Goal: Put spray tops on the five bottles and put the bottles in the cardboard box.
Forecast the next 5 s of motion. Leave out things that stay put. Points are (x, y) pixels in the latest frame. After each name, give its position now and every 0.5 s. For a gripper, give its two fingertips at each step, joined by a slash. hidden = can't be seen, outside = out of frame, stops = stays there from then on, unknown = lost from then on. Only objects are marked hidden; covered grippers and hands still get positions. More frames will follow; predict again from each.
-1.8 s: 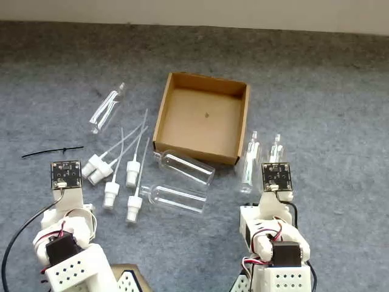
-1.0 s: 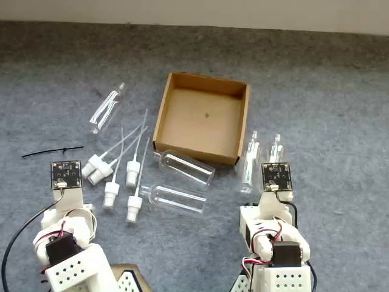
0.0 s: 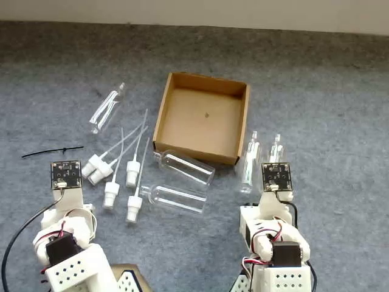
clear plastic bottle: (273, 166) (273, 166) (273, 166) (273, 166) (273, 166) (273, 166) (269, 165) (270, 159) hidden (255, 192) (255, 192)
left gripper: (73, 203)/(80, 203) (73, 203)/(80, 203) (73, 203)/(80, 203) (73, 203)/(80, 203) (73, 203)/(80, 203) (73, 203)/(80, 203) (73, 203)/(80, 203) (73, 203)/(80, 203) (72, 204)/(80, 204) (69, 205)/(77, 206) (76, 197)/(90, 203)
right gripper: (272, 206)/(265, 206) (278, 208)/(271, 209) (284, 210)/(277, 212) (304, 175)/(295, 175) (296, 160)/(269, 160) (292, 162)/(262, 162) (288, 165)/(256, 163) (287, 155)/(265, 154) (305, 145)/(284, 145) (273, 177)/(251, 180) (266, 183)/(245, 187)

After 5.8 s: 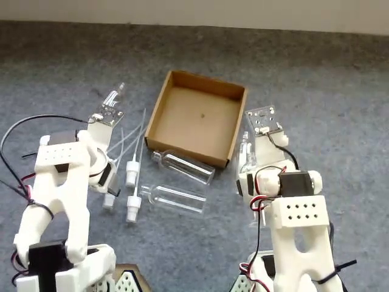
white spray top with tube: (136, 191) (136, 191) (136, 191) (136, 191) (135, 191) (135, 191) (129, 185) (89, 162) (29, 164) (34, 172) (35, 172)
left gripper: (90, 179)/(117, 194) (66, 165)/(92, 163) (61, 167)/(87, 153) (61, 153)/(88, 139) (84, 169)/(106, 162) (107, 184)/(124, 186) (117, 192)/(130, 200) (73, 174)/(84, 182) (10, 178)/(21, 186) (16, 182)/(27, 189) (15, 181)/(29, 179)

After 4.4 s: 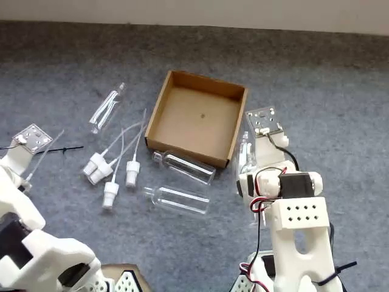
left gripper: (16, 182)/(27, 191) (15, 181)/(29, 181) (14, 180)/(31, 170) (15, 180)/(33, 166) (20, 185)/(38, 170) (24, 187)/(38, 171) (18, 185)/(17, 172) (16, 184)/(18, 169) (13, 178)/(26, 158) (16, 184)/(31, 172) (31, 181)/(52, 180)

